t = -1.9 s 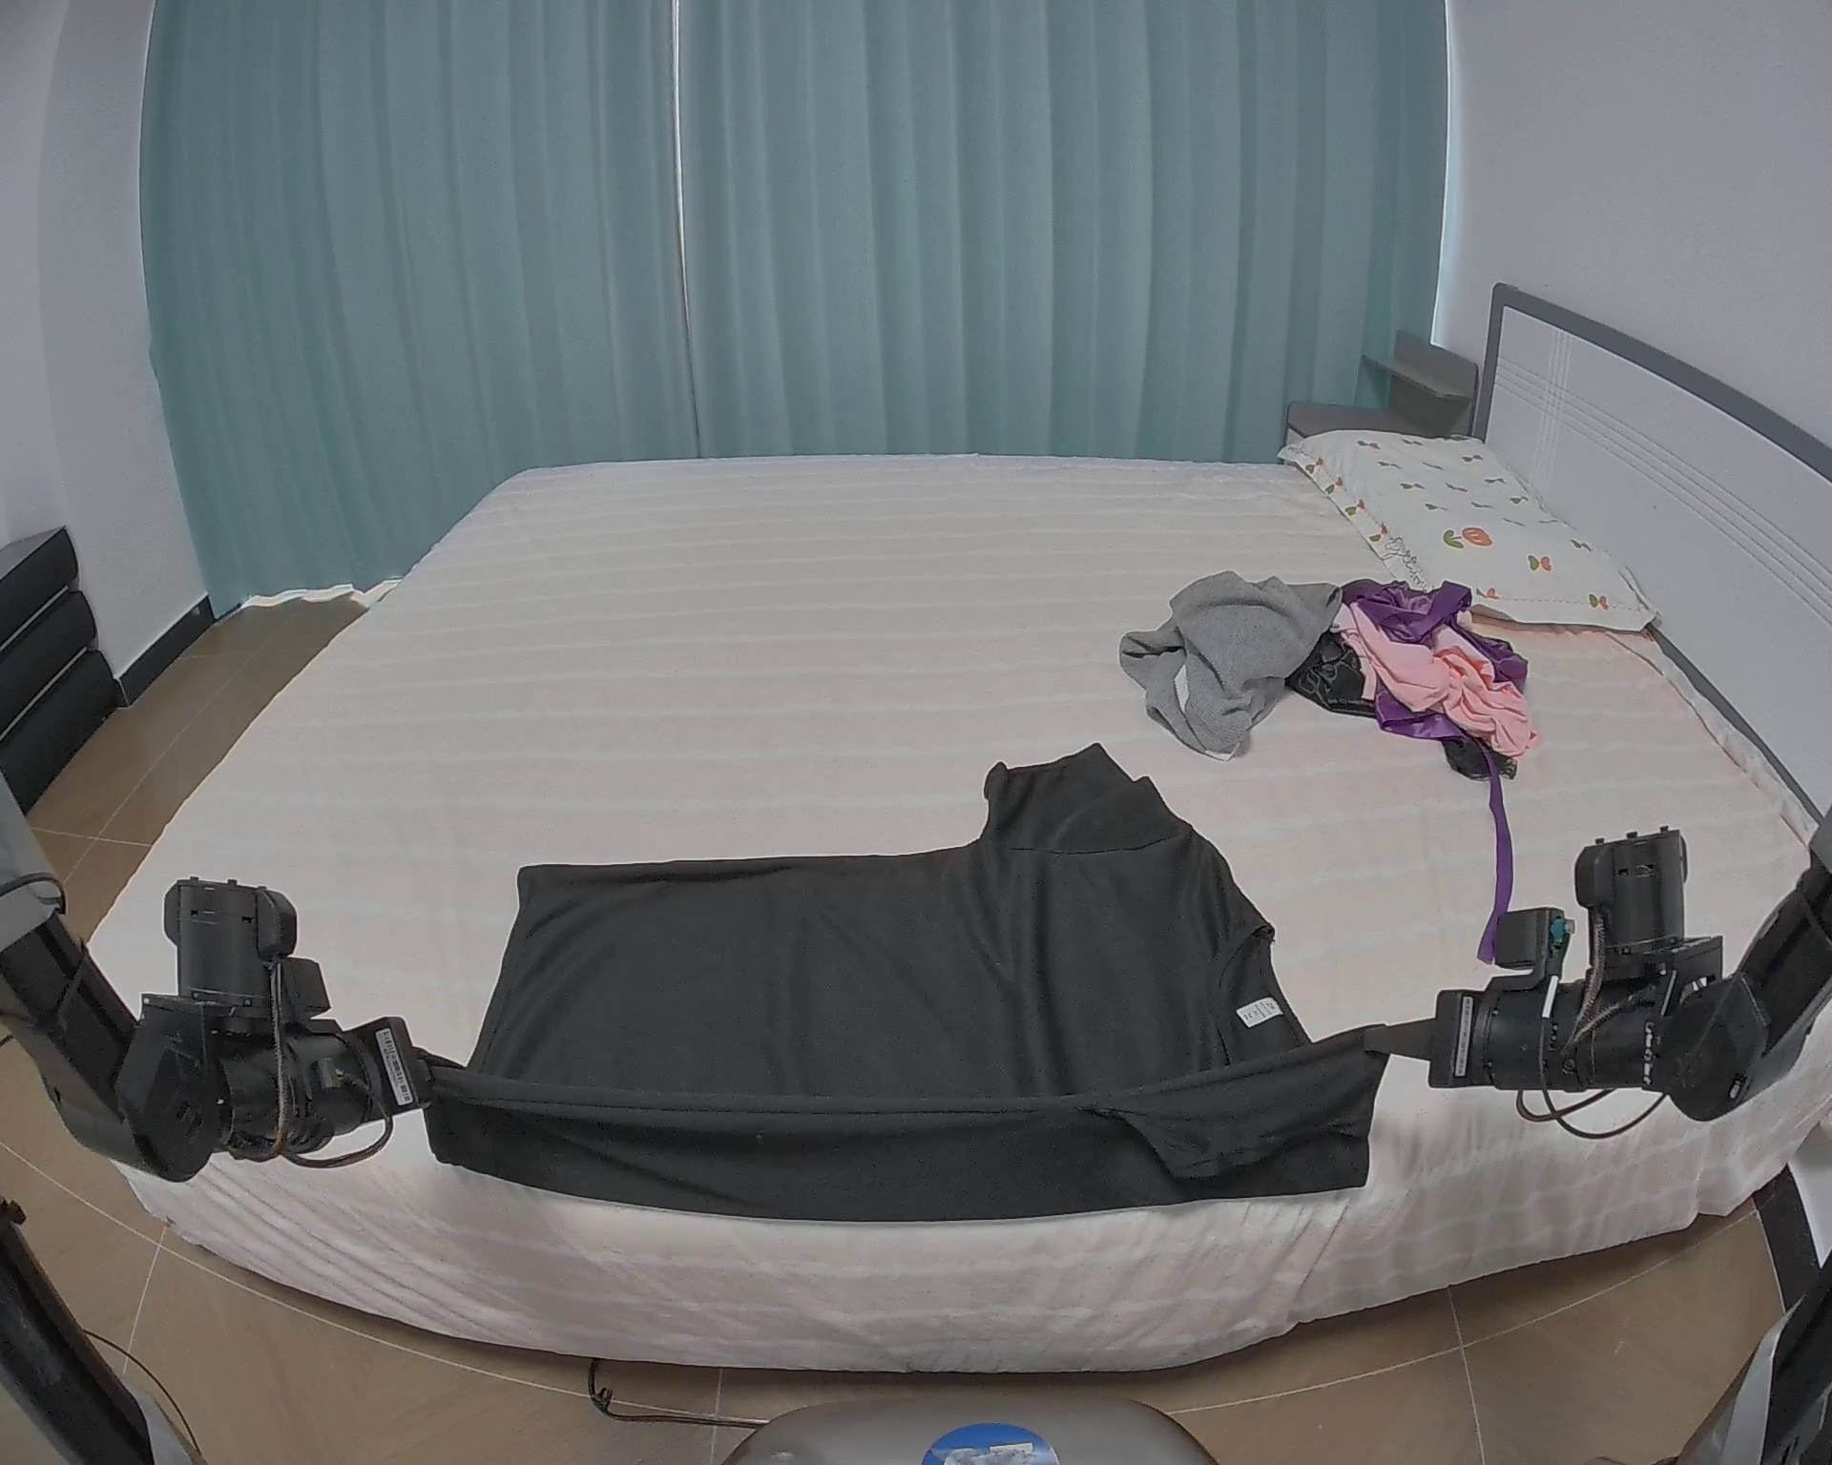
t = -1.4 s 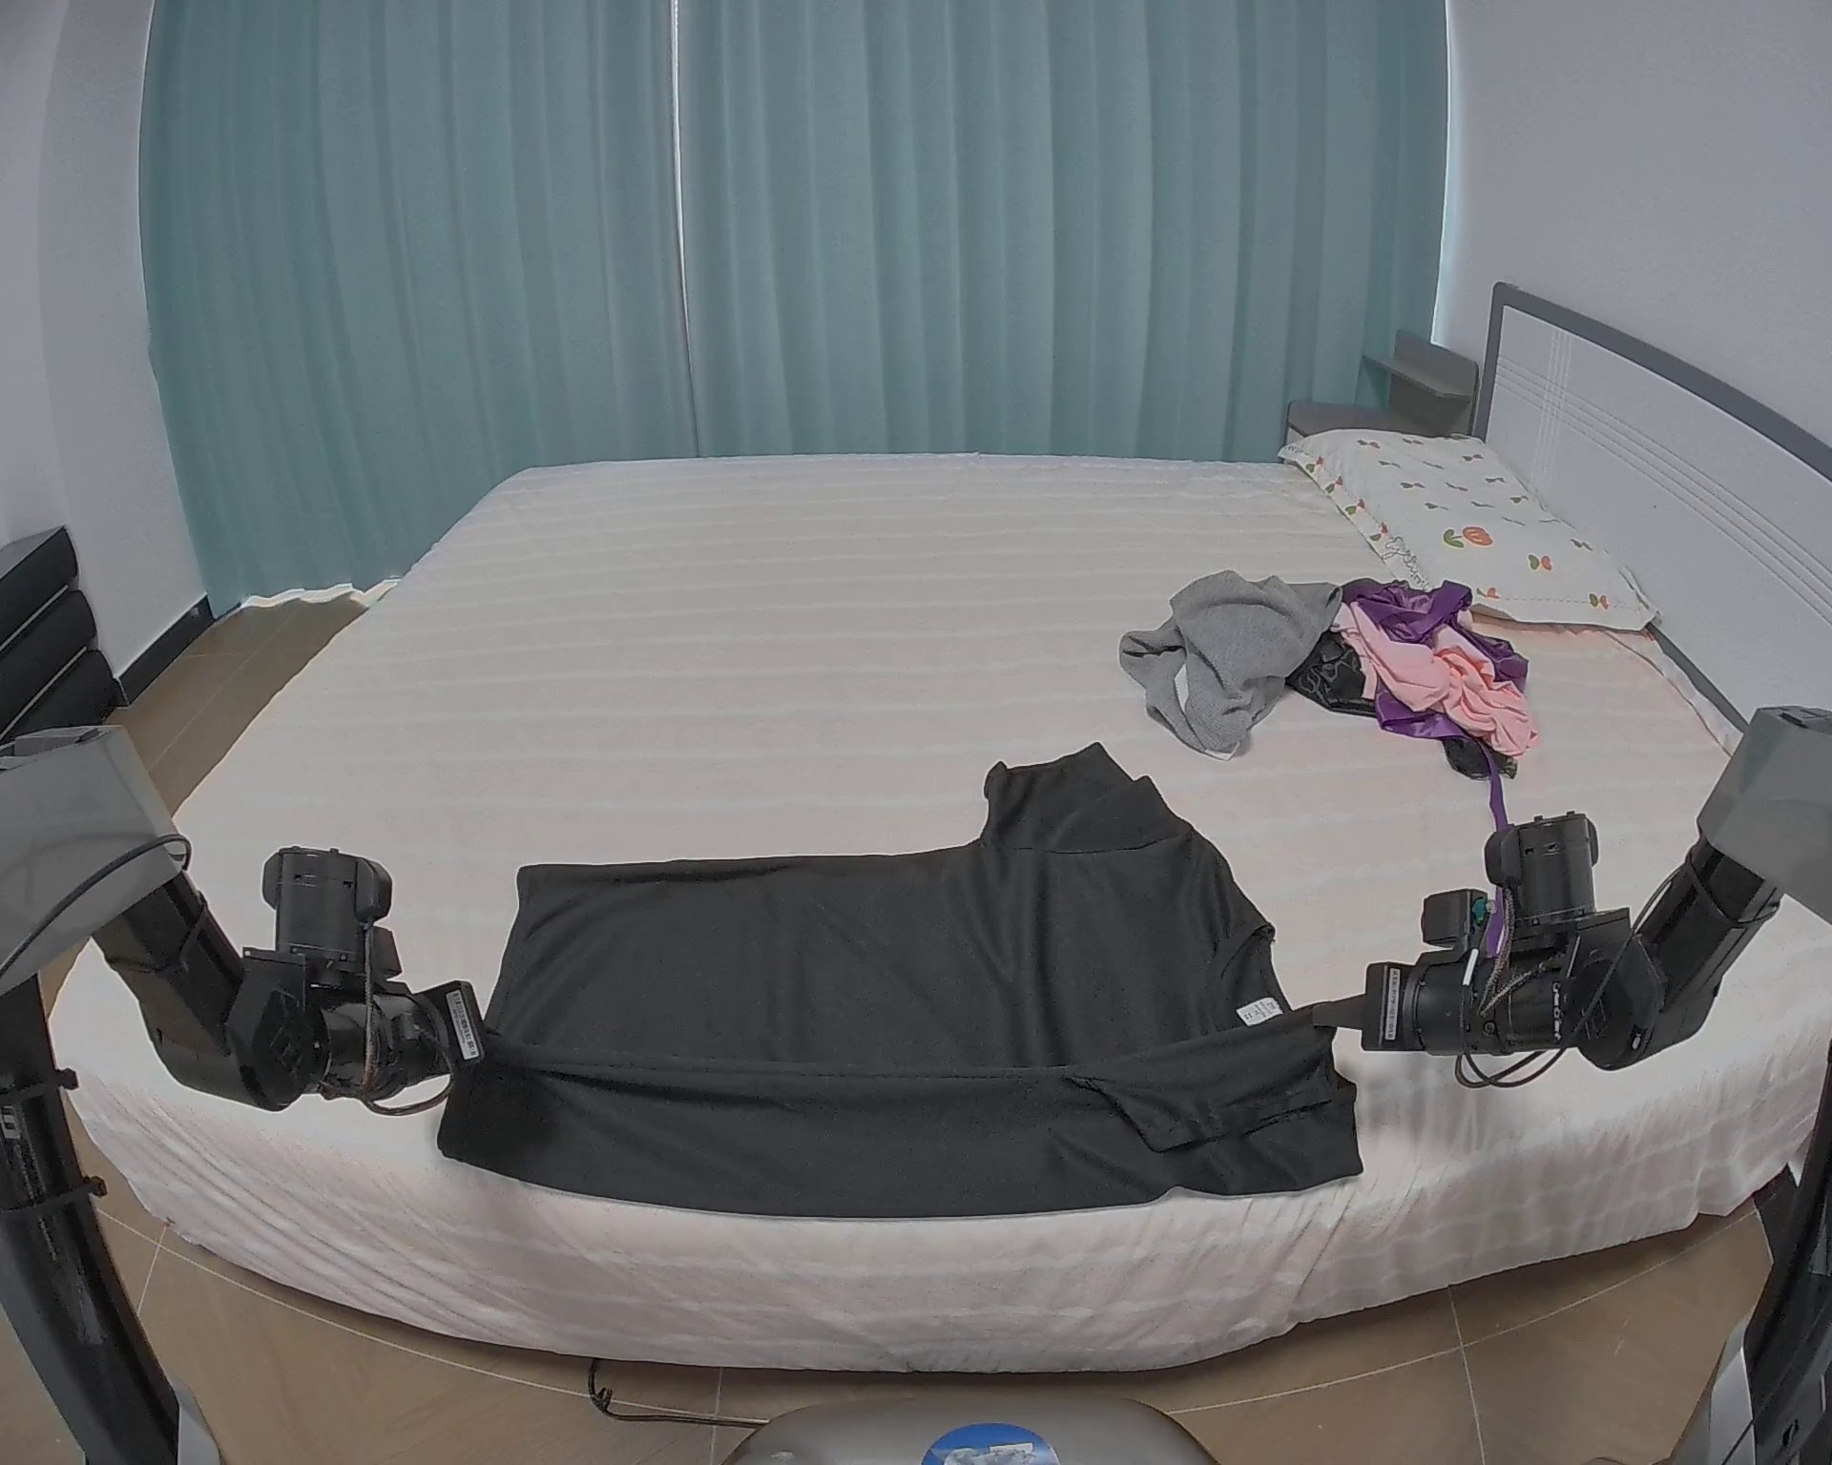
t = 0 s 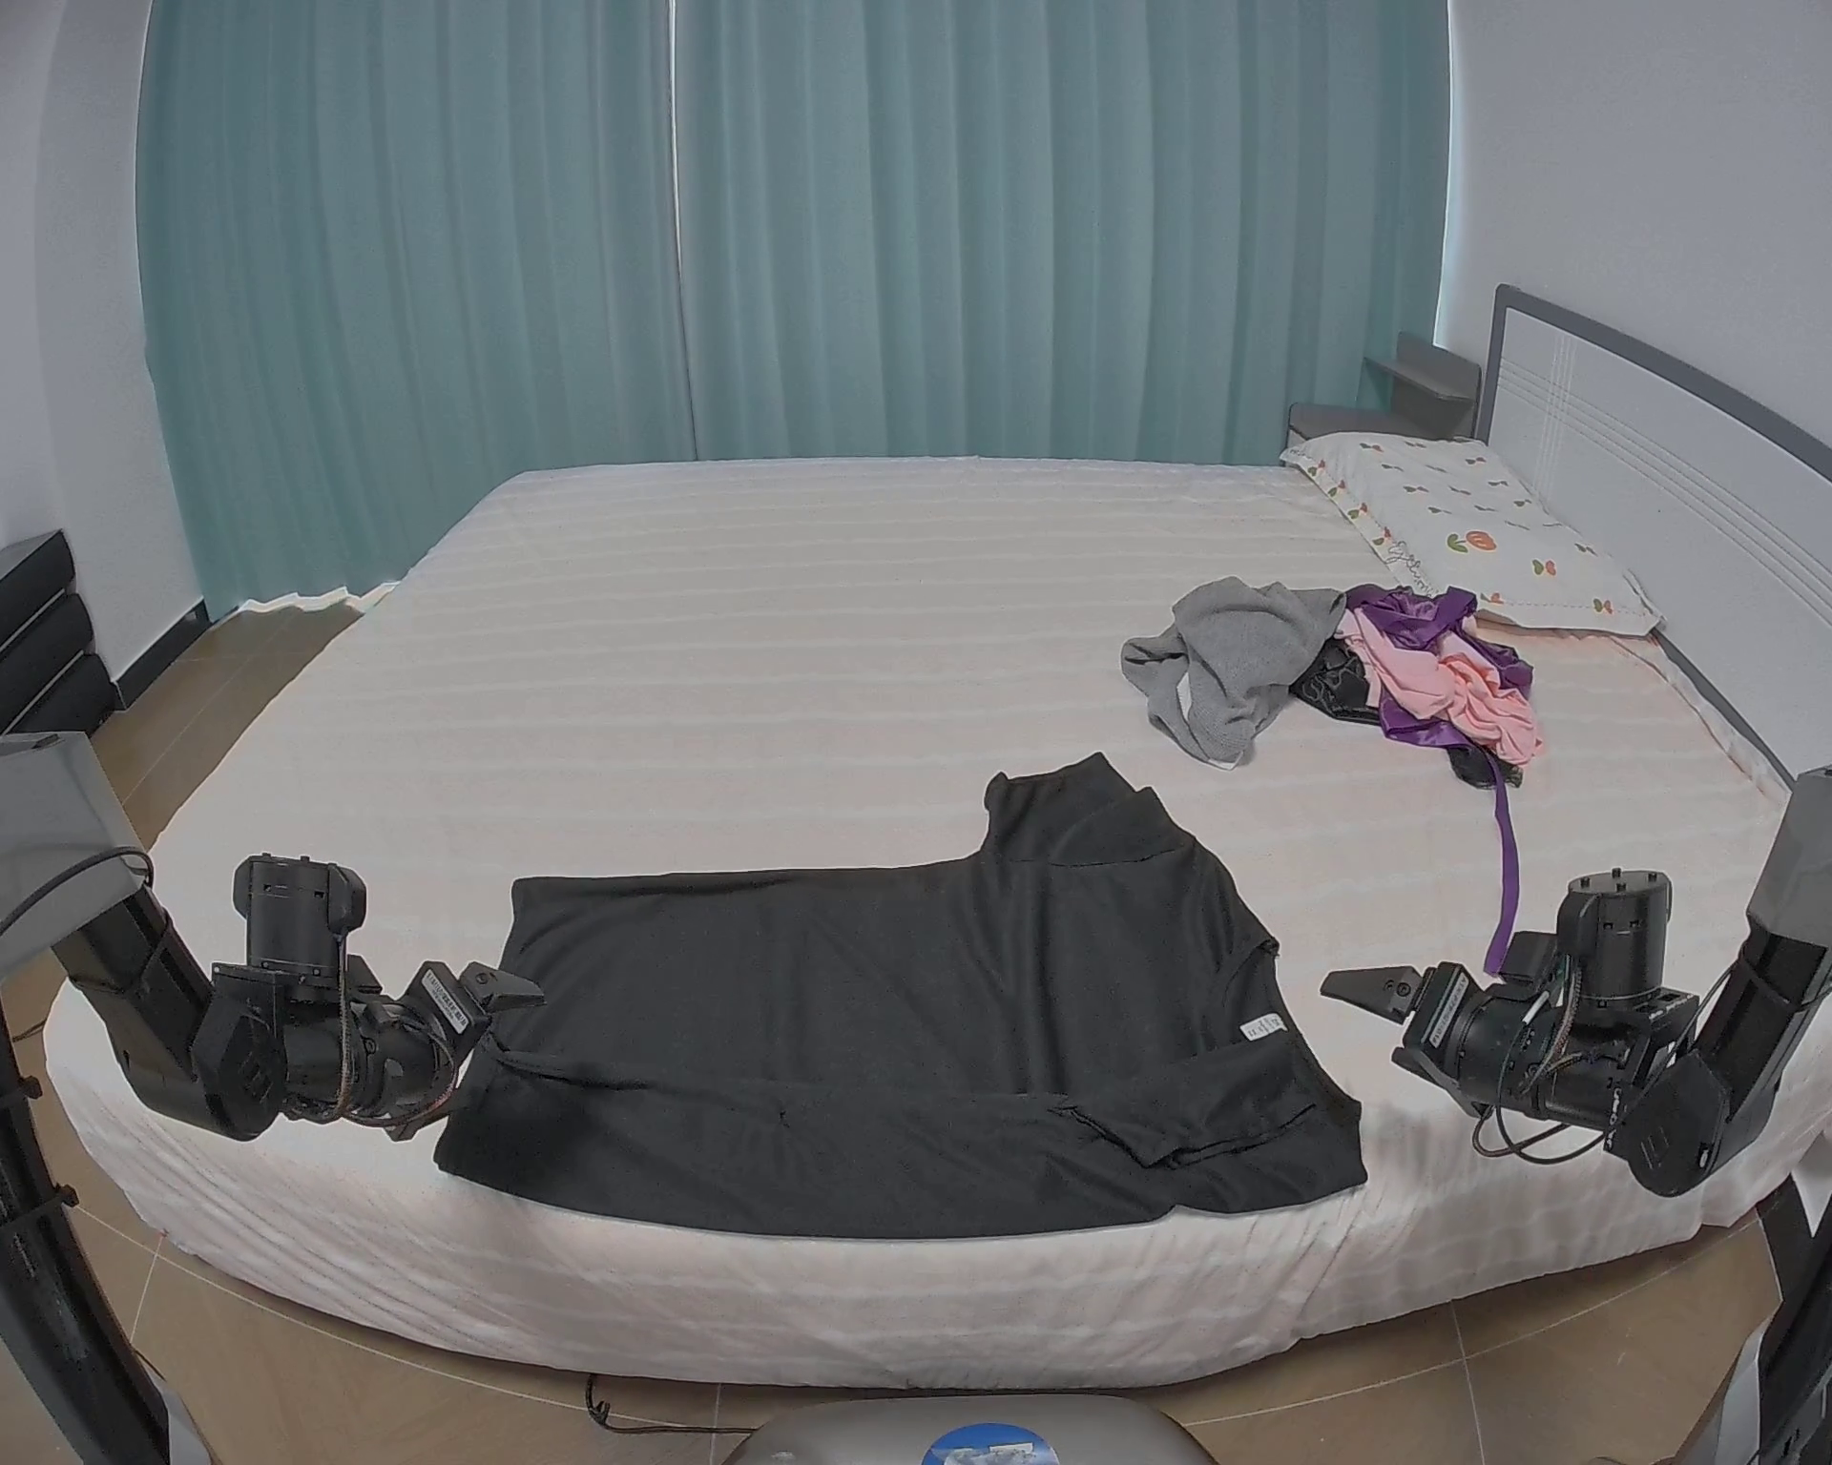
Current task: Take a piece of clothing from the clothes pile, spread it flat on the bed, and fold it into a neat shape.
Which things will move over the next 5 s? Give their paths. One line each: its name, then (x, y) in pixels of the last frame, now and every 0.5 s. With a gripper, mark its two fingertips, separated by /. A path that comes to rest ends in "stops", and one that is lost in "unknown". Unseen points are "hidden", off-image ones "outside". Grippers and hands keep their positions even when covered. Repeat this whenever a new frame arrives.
black T-shirt: (916, 1036) (916, 1070) stops
robot's left gripper: (469, 1096)/(539, 1001) (490, 1120)/(553, 1021) (477, 1127)/(530, 1023) (477, 1130)/(530, 1027) (476, 1140)/(529, 1036) (463, 1165)/(507, 1054) (458, 1173)/(502, 1062) stops
robot's right gripper: (1329, 988)/(1398, 1057) (1249, 1089)/(1324, 1158) (1206, 1129)/(1286, 1195) (1190, 1122)/(1270, 1190) (1191, 1129)/(1274, 1194) (1202, 1111)/(1285, 1177) (1249, 1142)/(1253, 1146) (1264, 1145)/(1269, 1149) (1252, 1082)/(1328, 1149) (1267, 1058)/(1332, 1116) (1266, 1075)/(1334, 1132)

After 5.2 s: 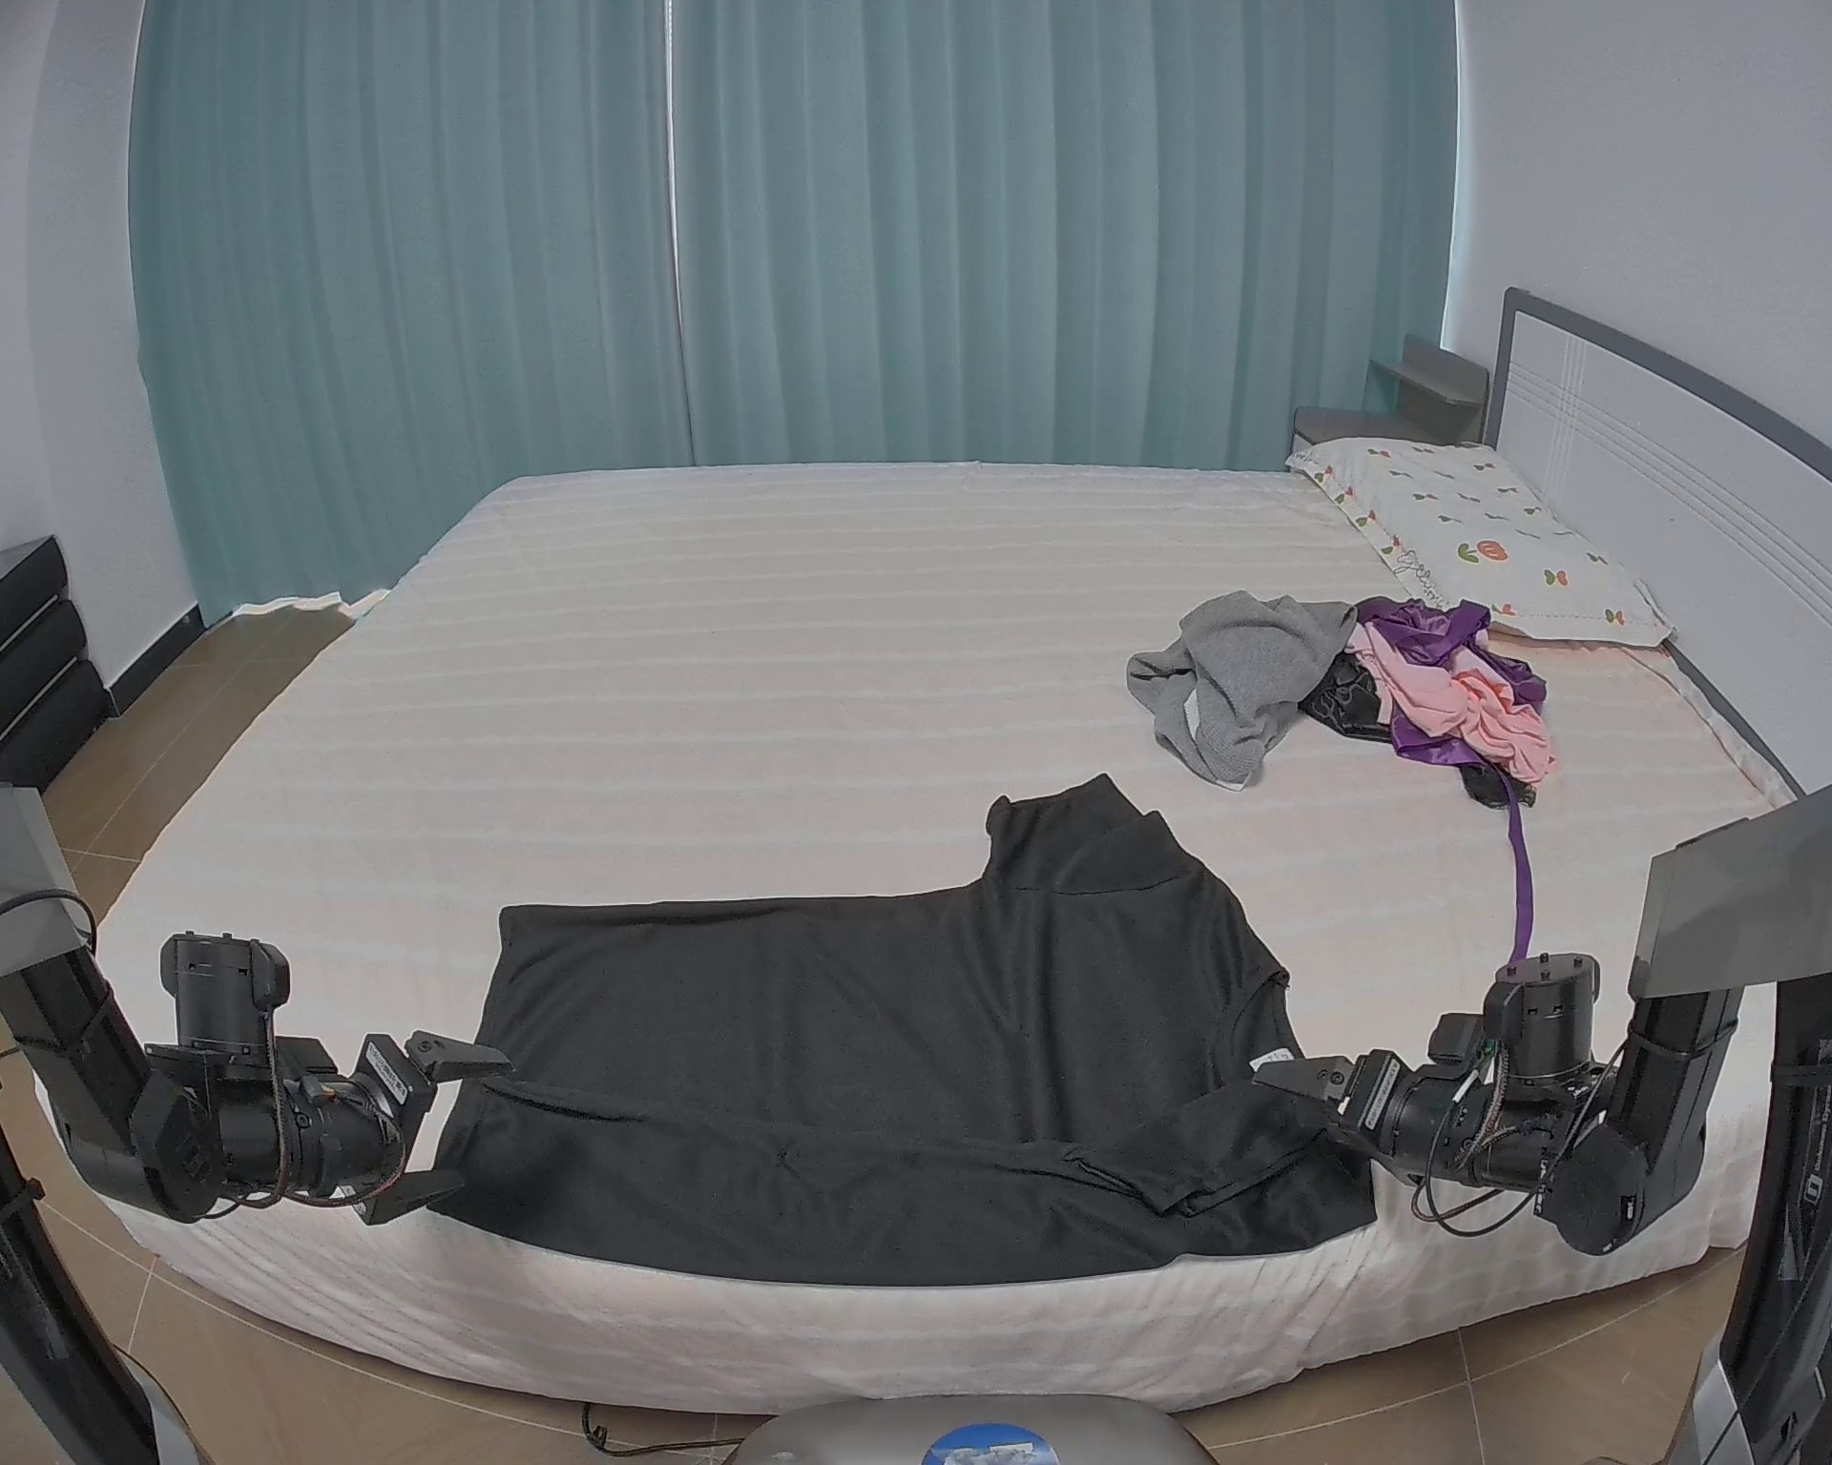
robot's right gripper: (1262, 1075)/(1330, 1131) (1296, 1105)/(1301, 1109) (1326, 1099)/(1329, 1102) (1317, 1095)/(1323, 1100) (1267, 1063)/(1337, 1110) (1243, 1072)/(1311, 1119) (1244, 1086)/(1313, 1133) (1254, 1104)/(1304, 1137) (1286, 1126)/(1290, 1128) (1311, 1110)/(1315, 1113) (1330, 1162)/(1333, 1165)

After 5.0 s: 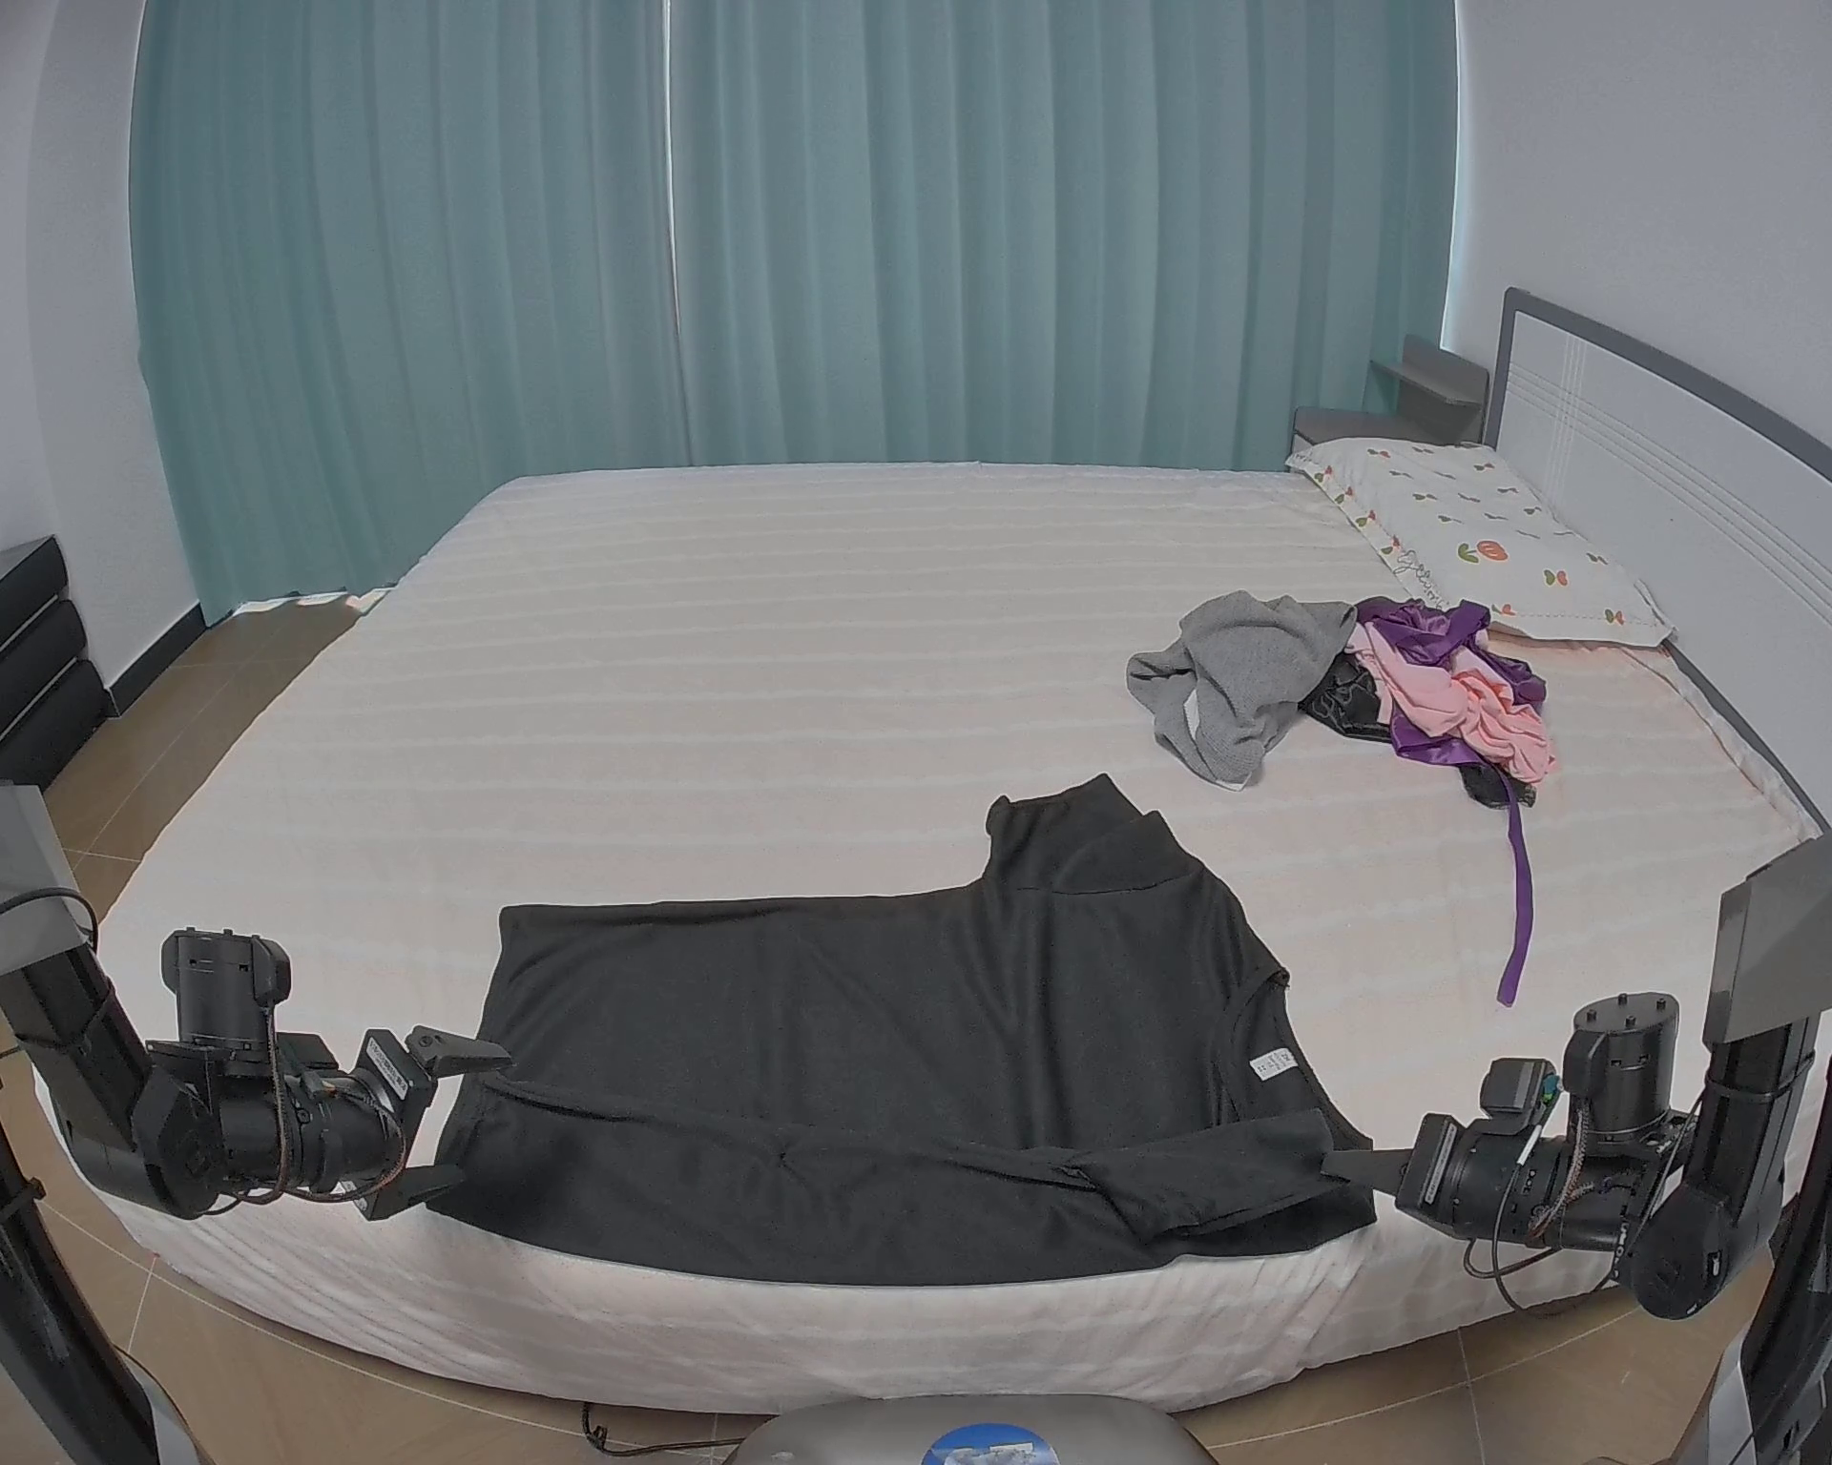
black T-shirt: (916, 1073) (919, 1076) (919, 1082) (919, 1096) stops
robot's left gripper: (461, 1173)/(506, 1063) (461, 1172)/(506, 1063) (457, 1162)/(500, 1051) (457, 1157)/(500, 1047) (440, 1086)/(509, 1010) (451, 1089)/(531, 1074) (478, 1101)/(551, 1089) (509, 1106)/(514, 1105) (496, 1084)/(500, 1081) stops
robot's right gripper: (1330, 1162)/(1333, 1165) (1304, 1195)/(1357, 1210) (1306, 1151)/(1379, 1179) (1306, 1142)/(1378, 1170) (1304, 1140)/(1376, 1169) (1300, 1144)/(1373, 1172) (1290, 1150)/(1363, 1176) (1288, 1143)/(1362, 1170) (1271, 1117)/(1345, 1144) (1269, 1126)/(1337, 1142) (1255, 1158)/(1325, 1164)

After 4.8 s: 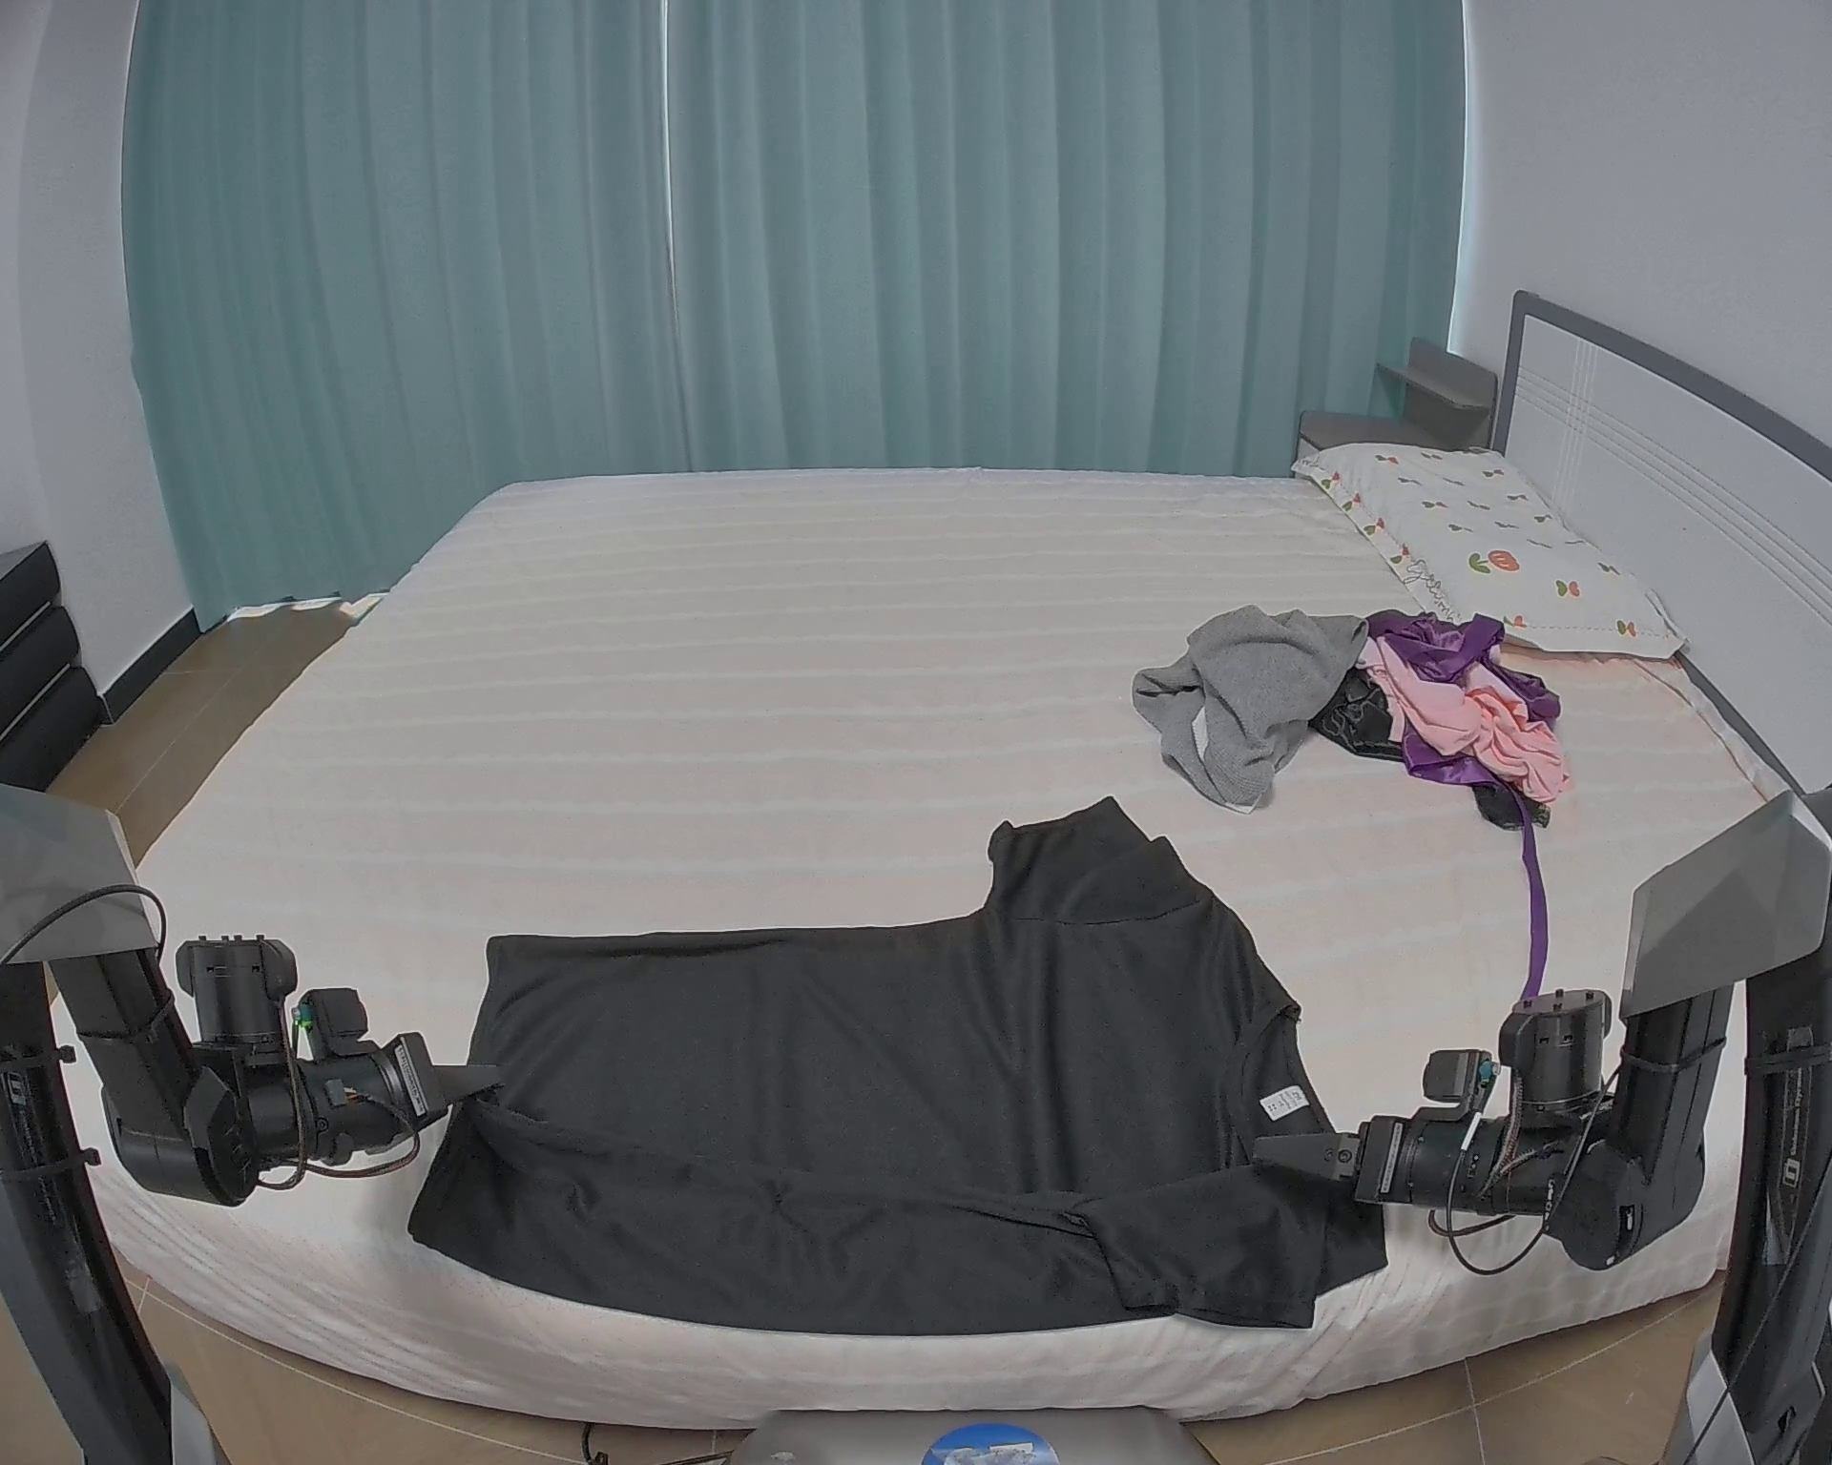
robot's left gripper: (493, 1080)/(497, 1077) (491, 1081)/(496, 1078) (472, 1097)/(477, 1094) (428, 1124)/(433, 1120) (412, 1156)/(417, 1152) (395, 1180)/(400, 1177) (360, 1154)/(365, 1150) (371, 1177)/(375, 1173) (394, 1156)/(399, 1152) (429, 1123)/(434, 1119) (453, 1127)/(458, 1123)
robot's right gripper: (1260, 1146)/(1331, 1155) (1295, 1151)/(1301, 1151) (1321, 1135)/(1325, 1135) (1363, 1129)/(1366, 1130) (1381, 1162)/(1384, 1163) (1398, 1168)/(1401, 1169) (1406, 1138)/(1409, 1138) (1404, 1180)/(1408, 1180) (1380, 1129)/(1385, 1130) (1344, 1101)/(1348, 1102) (1321, 1098)/(1326, 1100)

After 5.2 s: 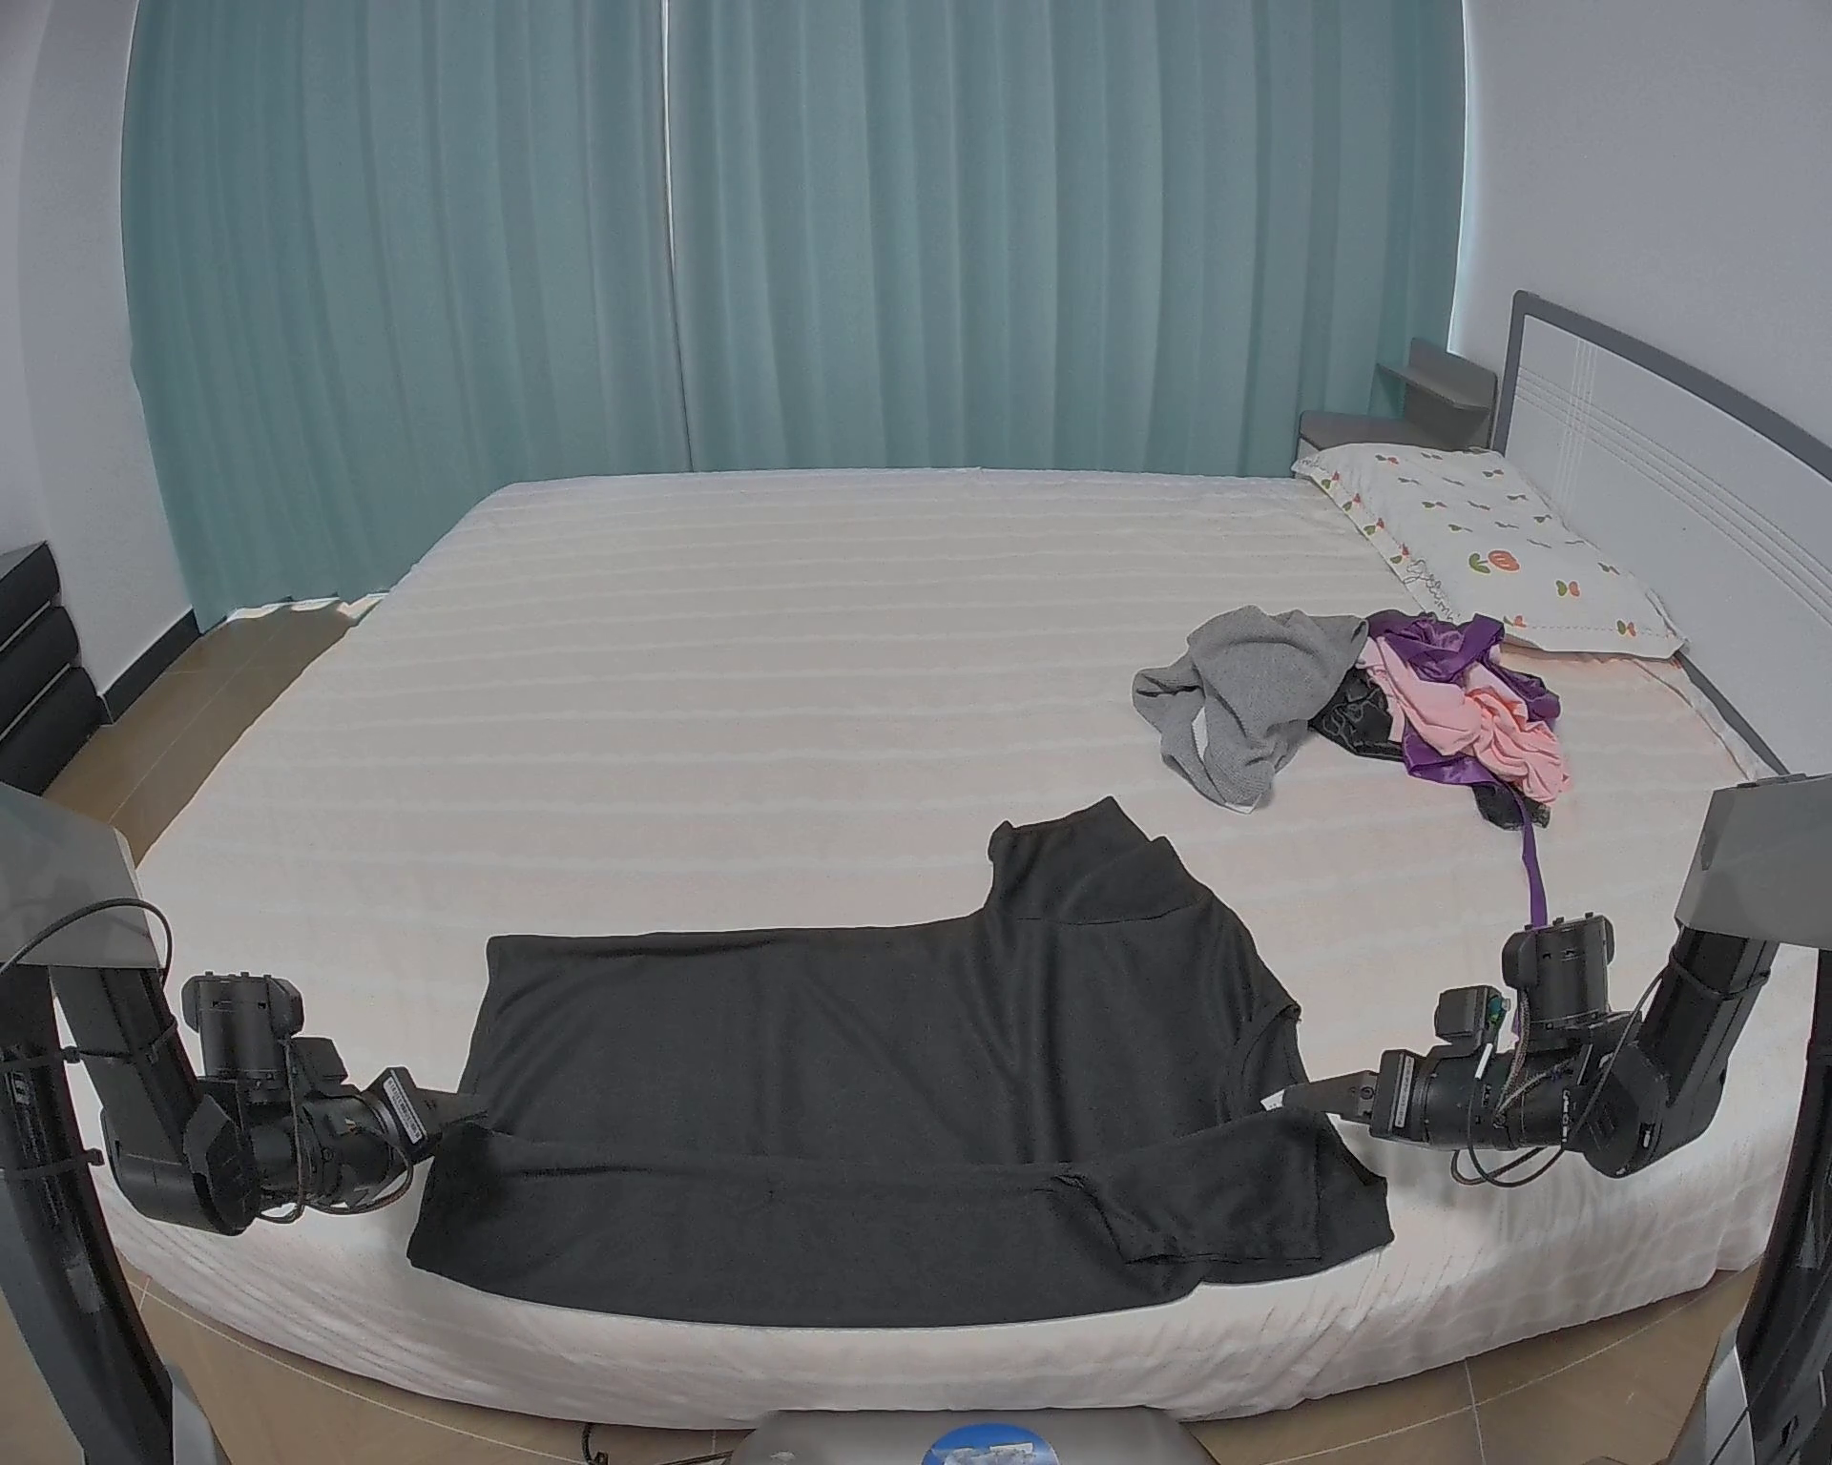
black T-shirt: (919, 1104) (919, 1107) (919, 1122) (919, 1148) stops
robot's left gripper: (440, 1144)/(480, 1110) (423, 1148)/(489, 1079) (413, 1122)/(472, 1043) (408, 1075)/(467, 995) (445, 975)/(507, 897) (467, 990)/(530, 918) (477, 990)/(526, 940) (478, 951)/(482, 947) stops
robot's right gripper: (1290, 1097)/(1344, 1112) (1288, 1051)/(1357, 1092) (1291, 1046)/(1359, 1087) (1290, 1045)/(1358, 1086) (1286, 1049)/(1355, 1089) (1279, 1055)/(1348, 1095) (1279, 1054)/(1348, 1094) (1281, 1045)/(1350, 1085) (1241, 957)/(1315, 999) (1174, 890)/(1251, 935) (1205, 948)/(1221, 957)

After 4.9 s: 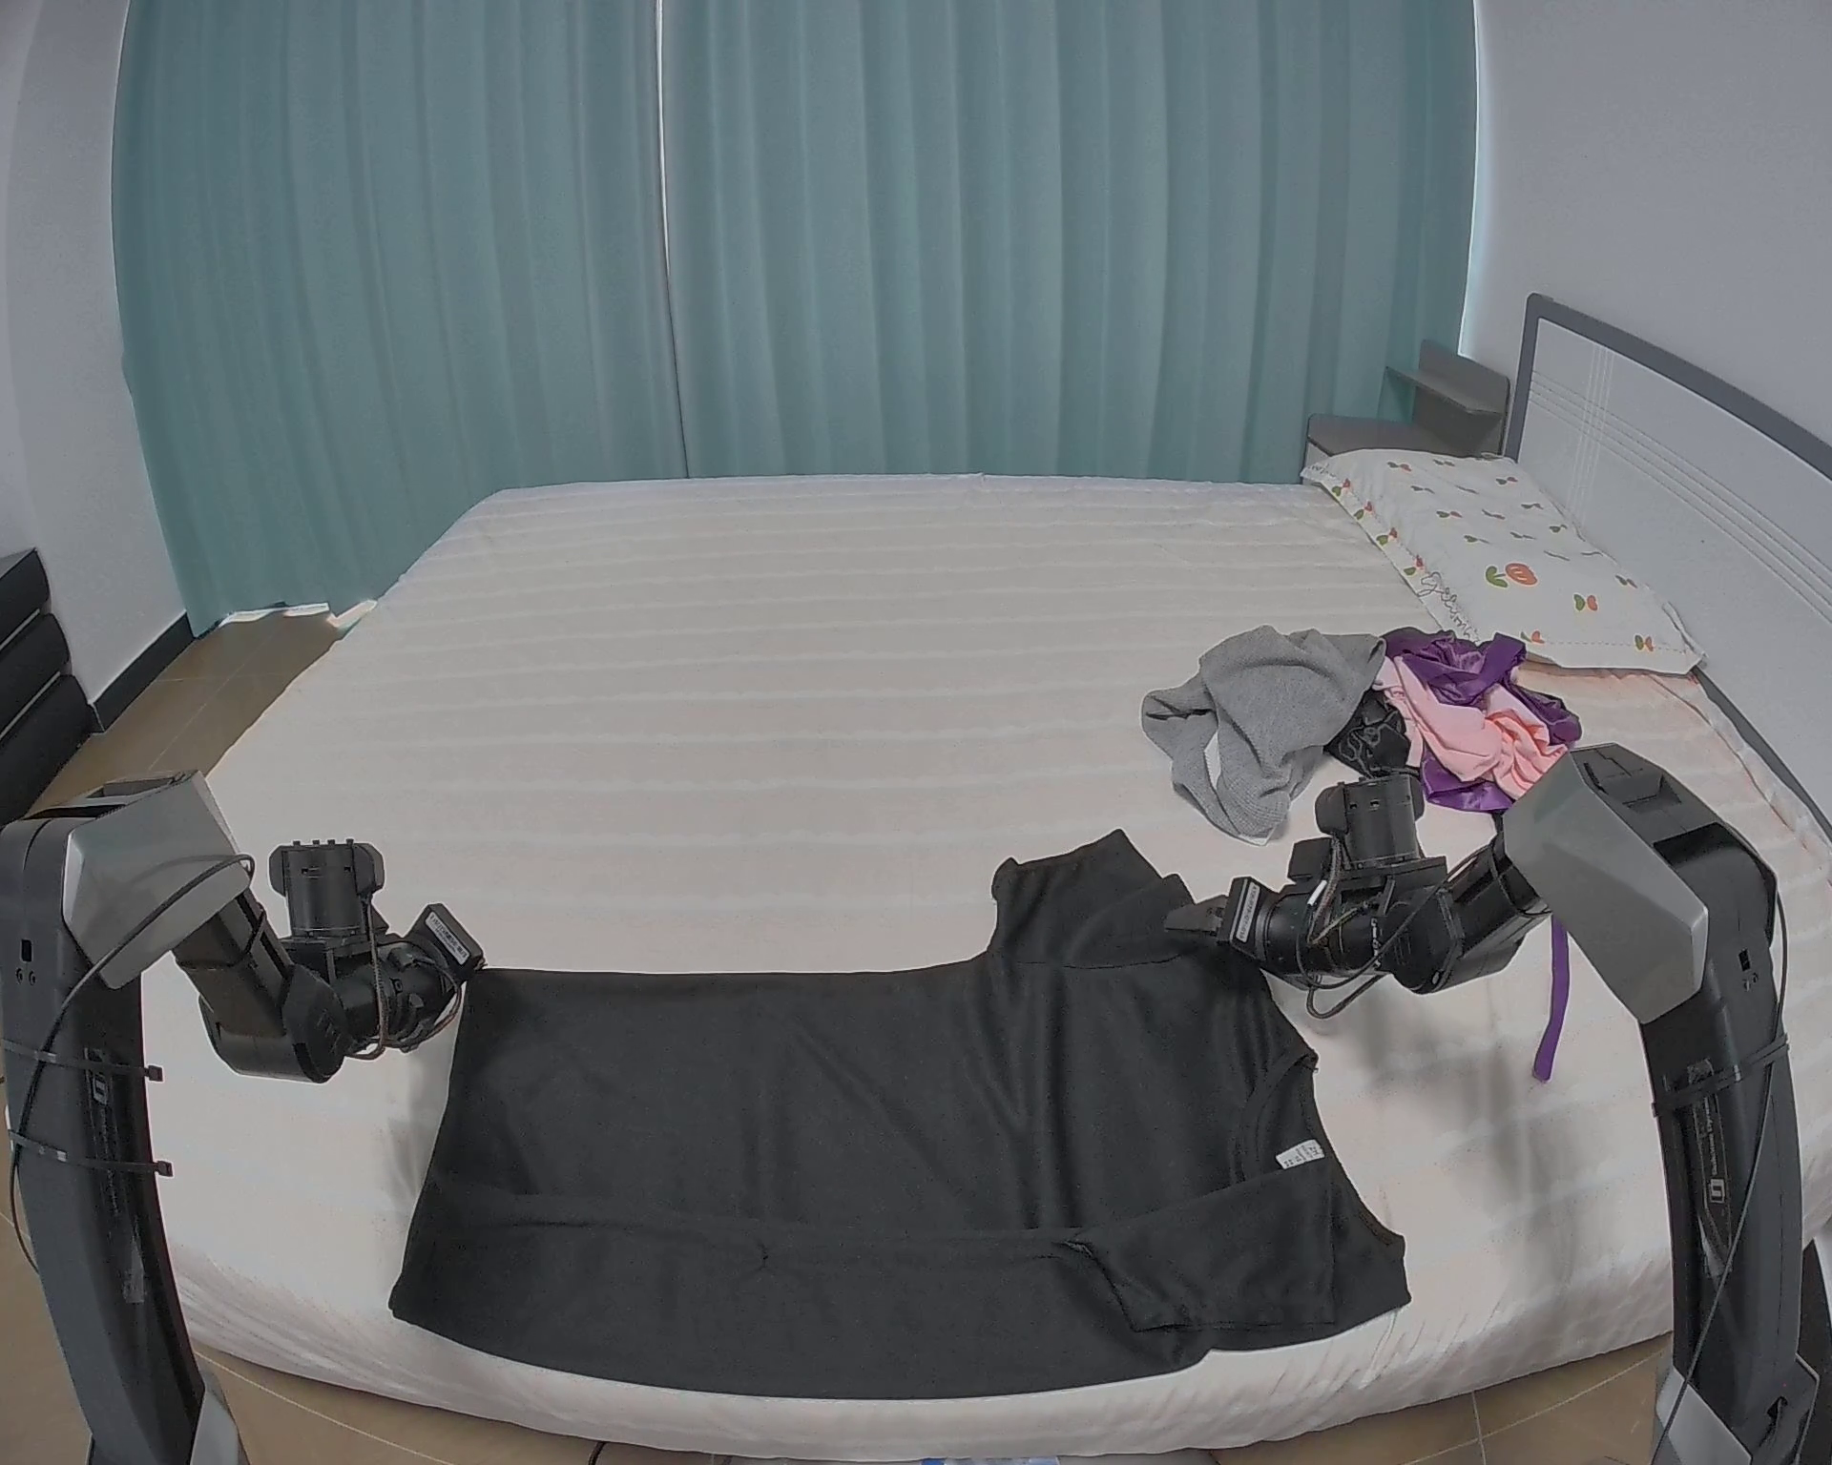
robot's left gripper: (477, 966)/(480, 962) (477, 965)/(480, 961) (476, 965)/(480, 961) (476, 966)/(480, 961) (476, 963)/(480, 958) (459, 924)/(462, 919) (432, 906)/(435, 900) (435, 914)/(438, 909) (439, 924)/(442, 920) (430, 936)/(433, 931) (429, 1004)/(433, 1000)
robot's right gripper: (1175, 924)/(1231, 954) (1236, 974)/(1241, 976) (1198, 946)/(1274, 984) (1154, 906)/(1226, 954) (1210, 916)/(1214, 919) (1228, 854)/(1232, 857) (1236, 825)/(1239, 828) (1246, 815)/(1249, 819) (1252, 840)/(1256, 843) (1275, 896)/(1279, 900) (1304, 975)/(1307, 978)

